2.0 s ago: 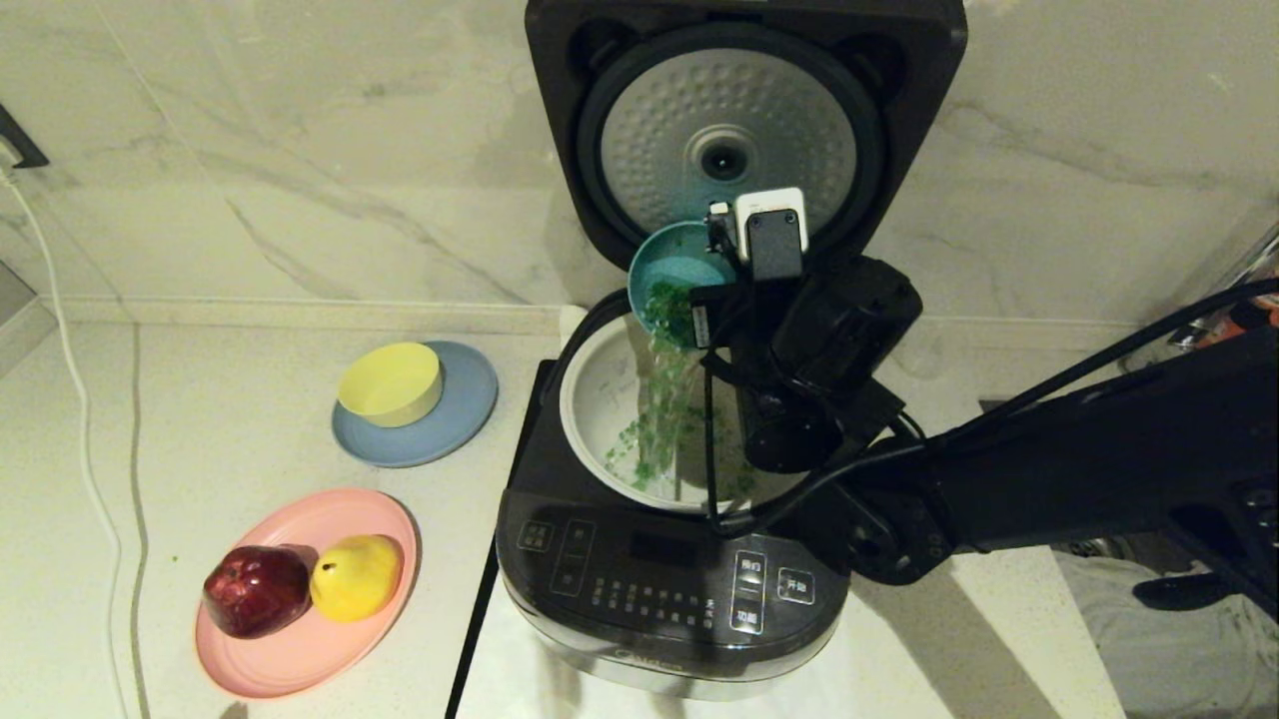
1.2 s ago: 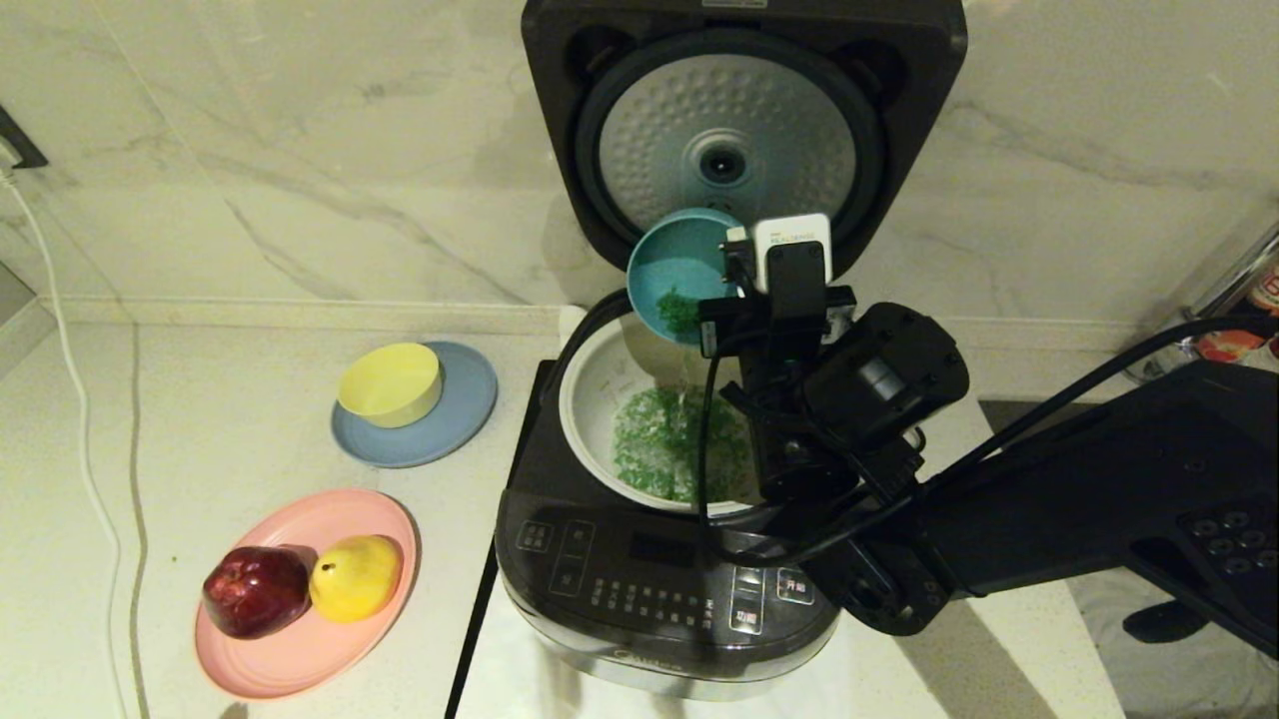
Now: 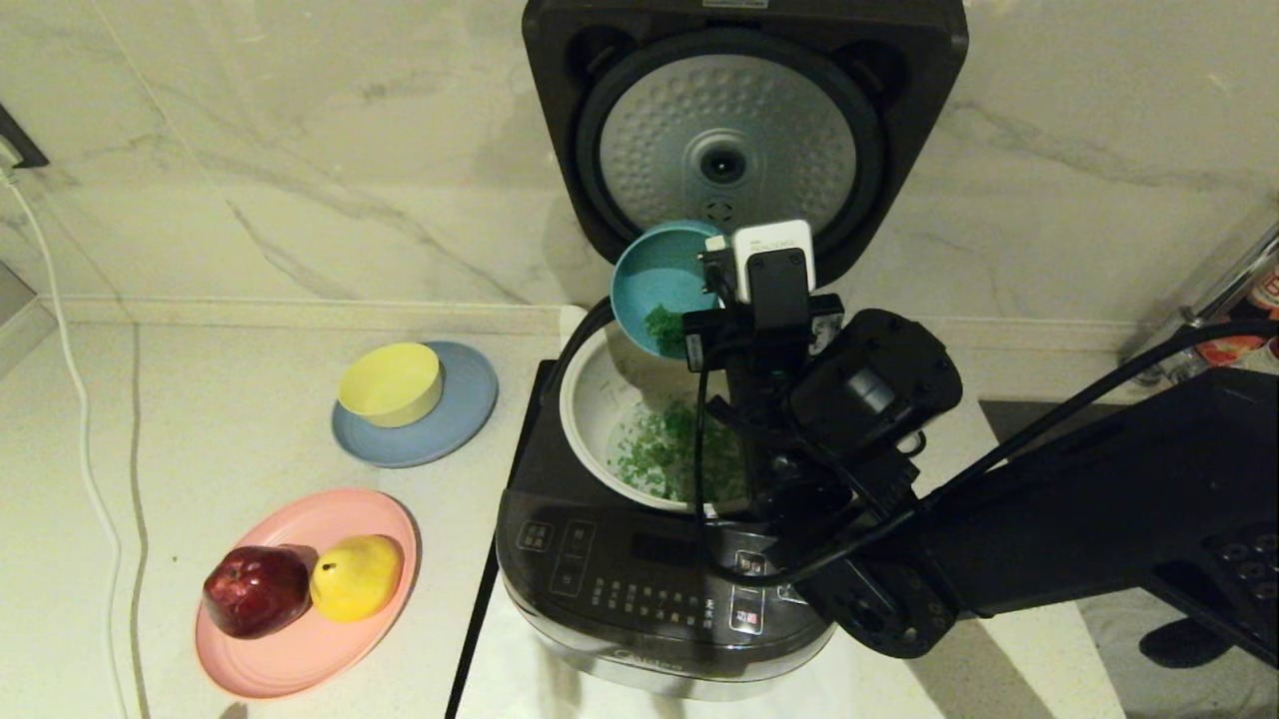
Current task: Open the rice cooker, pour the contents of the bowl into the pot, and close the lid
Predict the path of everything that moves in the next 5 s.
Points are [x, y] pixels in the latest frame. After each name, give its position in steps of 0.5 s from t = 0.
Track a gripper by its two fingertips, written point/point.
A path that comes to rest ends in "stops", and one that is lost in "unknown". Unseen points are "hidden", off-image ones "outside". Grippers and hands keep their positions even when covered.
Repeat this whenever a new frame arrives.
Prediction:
teal bowl: [674, 290] [688, 277] [773, 260] [981, 362] [1124, 396] [1267, 431] [1271, 486] [1275, 503] hidden hidden [1174, 454]
robot's right gripper: [732, 261]/[735, 261] [738, 249]/[742, 249] [806, 250]/[810, 250] [1014, 358]/[1018, 358] [1207, 422]/[1212, 424] outside outside outside outside outside [1200, 477]/[1203, 479]

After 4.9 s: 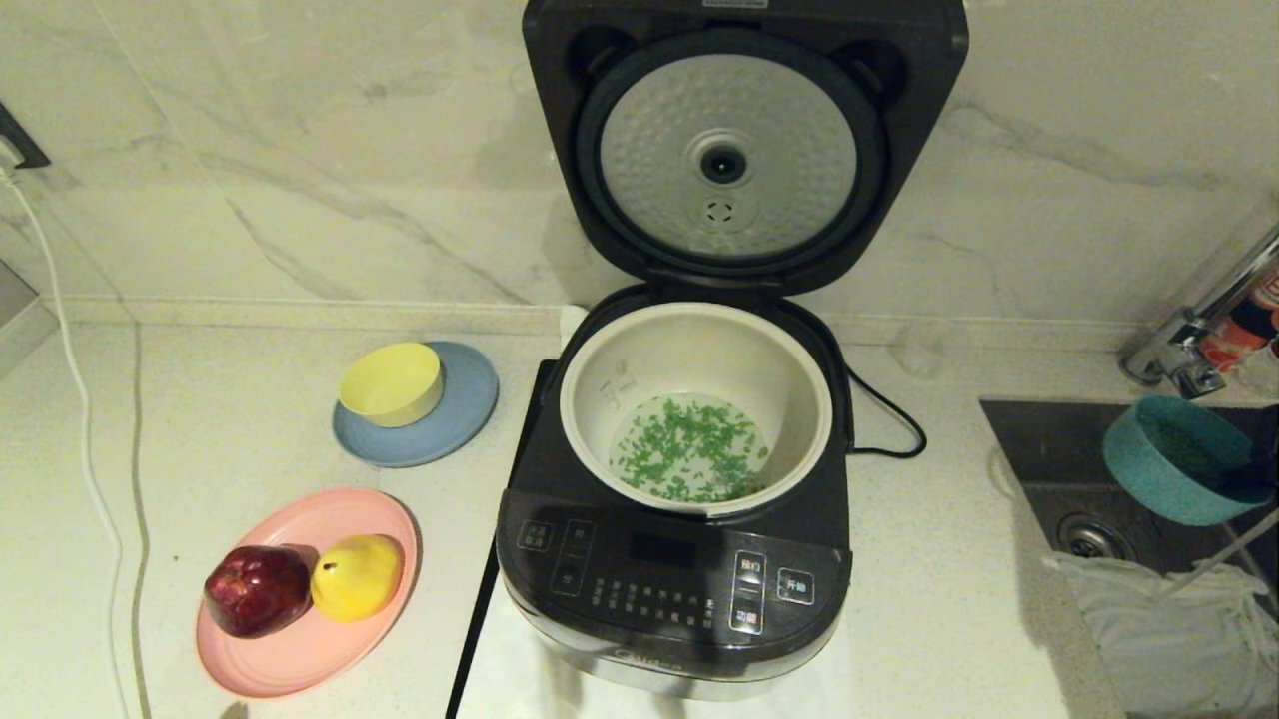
teal bowl: [1183, 459] [1112, 416] [1005, 367] [886, 364] [825, 374] [806, 375] [788, 352] [761, 319] [742, 312] [736, 325] [729, 350]
robot's right gripper: [1218, 481]/[1221, 483] [1139, 427]/[1143, 429] [1030, 369]/[1034, 370] [900, 356]/[904, 357] [860, 367]/[864, 366] [854, 364]/[859, 364] [838, 337]/[843, 336] [819, 294]/[823, 293] [796, 280]/[801, 279] [811, 302]/[816, 301] [799, 328]/[802, 327]

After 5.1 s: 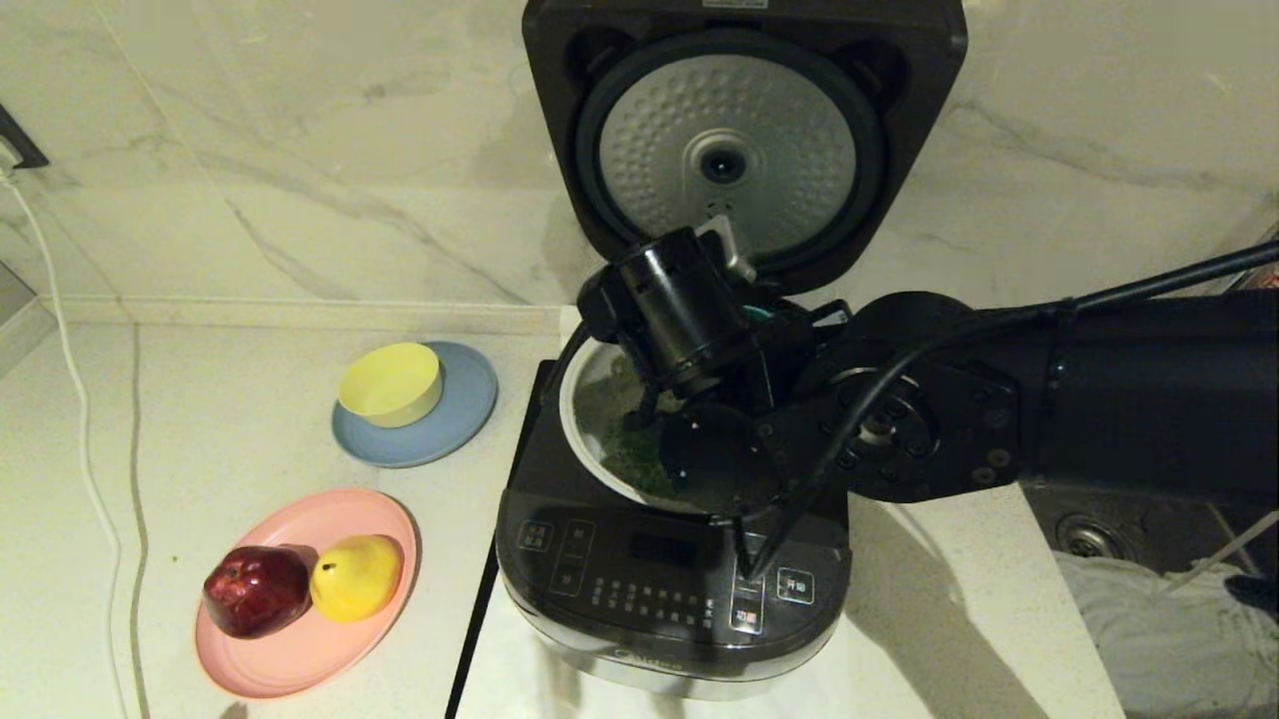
teal bowl: [727, 357] [720, 379] [713, 390] [712, 391] [712, 379] [696, 355] [661, 328] [683, 304] [705, 286] [704, 289] [715, 254]
robot's right gripper: [793, 338]/[797, 337] [777, 358]/[780, 356] [772, 363]/[775, 362] [770, 363]/[773, 361] [772, 360]/[775, 359] [761, 318]/[765, 317] [720, 301]/[724, 300] [746, 279]/[750, 279] [767, 259]/[771, 259] [765, 264]/[769, 264] [780, 228]/[784, 228]

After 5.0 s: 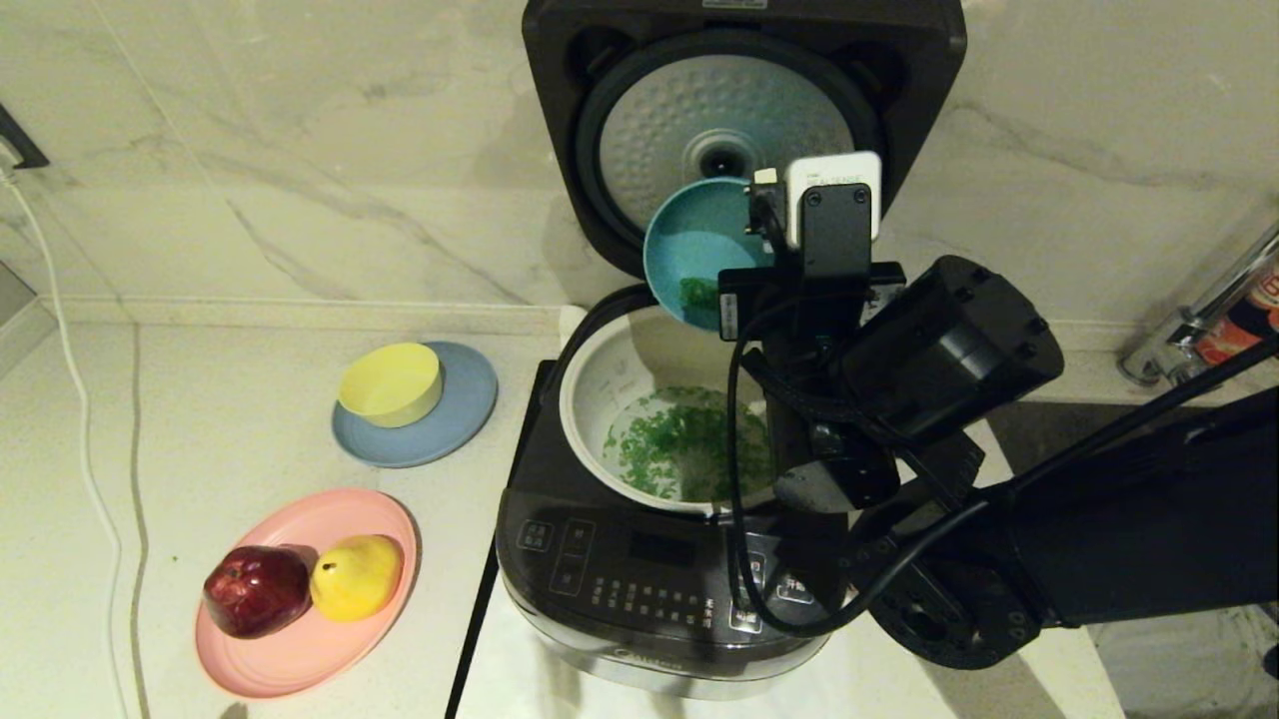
teal bowl: [715, 254] [725, 272] [751, 272] [960, 378] [1140, 471] [1243, 512] hidden hidden hidden hidden [1273, 499]
robot's right gripper: [780, 228]/[784, 228] [781, 243]/[785, 242] [806, 254]/[811, 254] [943, 352]/[948, 352] [1188, 478]/[1194, 479] outside outside outside outside outside outside

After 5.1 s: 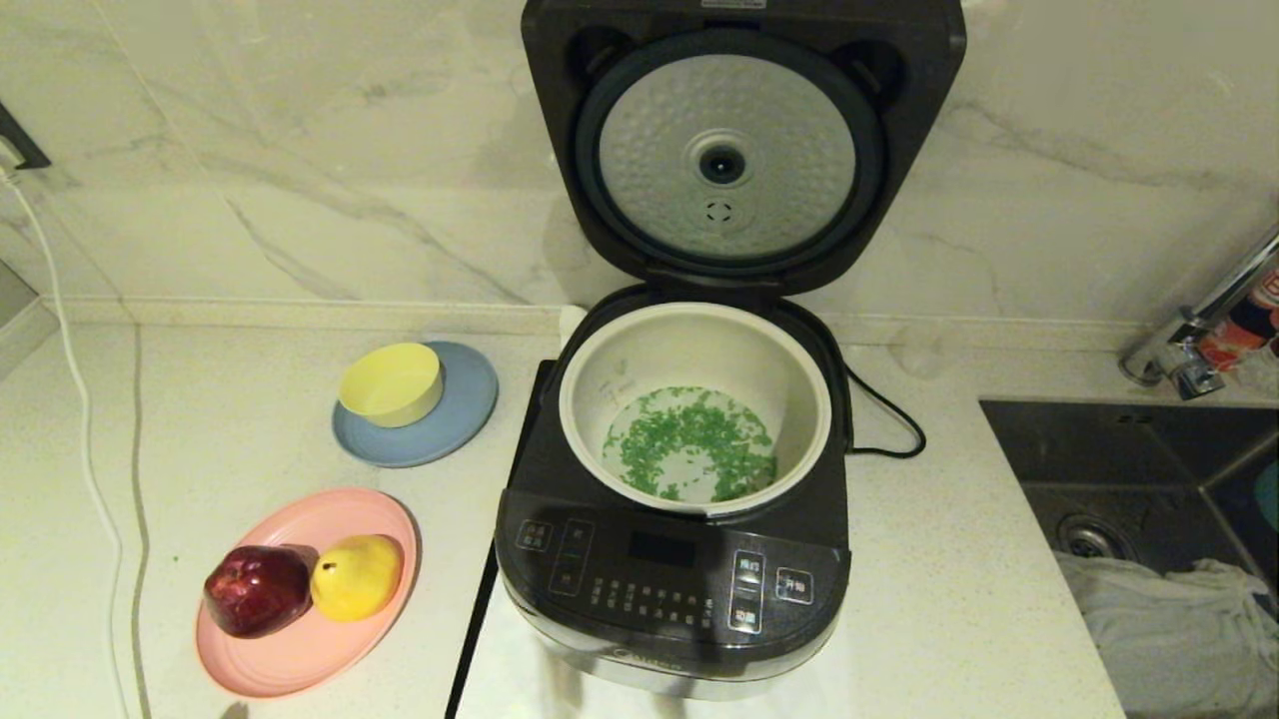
teal bowl: [1273, 499] [1261, 490] [1195, 497] [1131, 470] [1010, 427] [866, 380] [727, 340] [699, 322] [717, 298] [708, 284] [694, 272]
robot's right gripper: outside outside [1231, 522]/[1234, 525] [1166, 485]/[1170, 487] [1053, 412]/[1057, 414] [892, 367]/[896, 368] [774, 336]/[778, 336] [754, 322]/[758, 323] [776, 297]/[780, 298] [769, 288]/[773, 288] [754, 253]/[758, 253]

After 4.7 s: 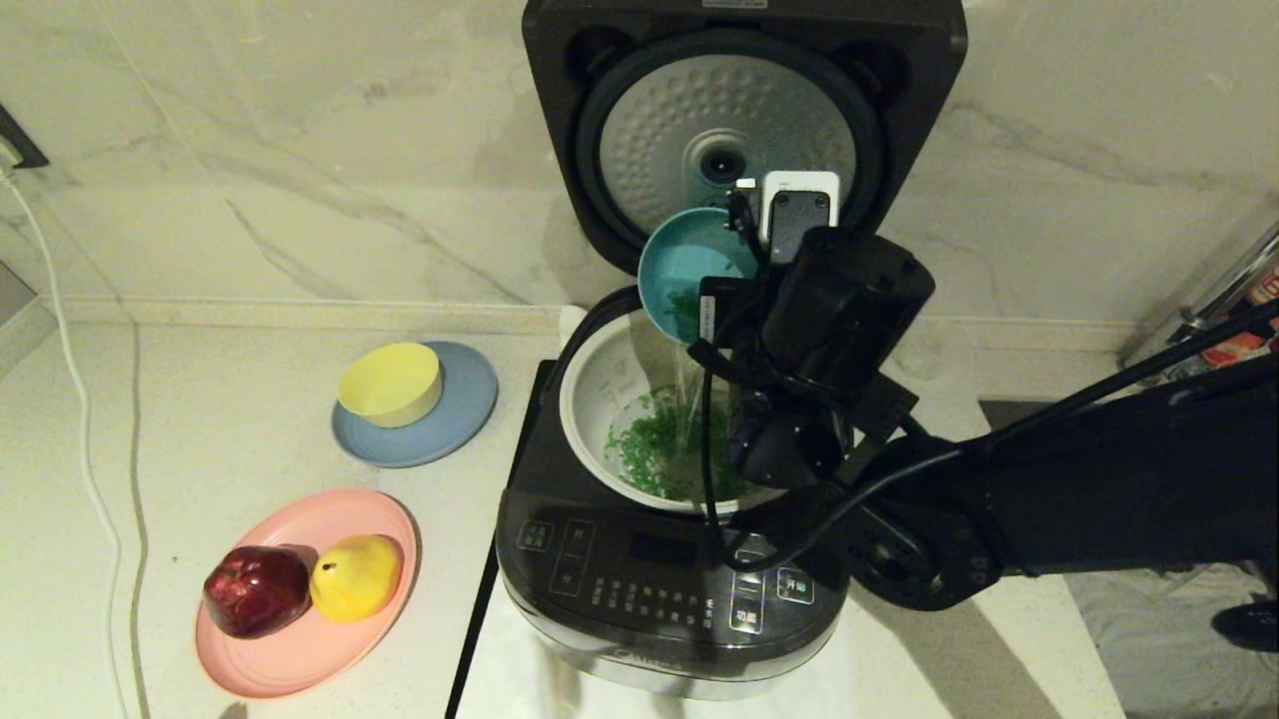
teal bowl: [703, 278] [685, 268] [683, 262] [692, 244] [699, 224] [700, 234] [703, 232] [691, 233] [685, 252] [710, 251] [779, 294]
robot's right gripper: [762, 262]/[766, 262] [743, 250]/[747, 250] [745, 241]/[749, 241] [752, 224]/[757, 224] [764, 198]/[768, 198] [762, 207]/[766, 207] [765, 200]/[770, 200] [749, 205]/[753, 204] [750, 224]/[754, 224] [769, 219]/[774, 219] [834, 266]/[839, 266]

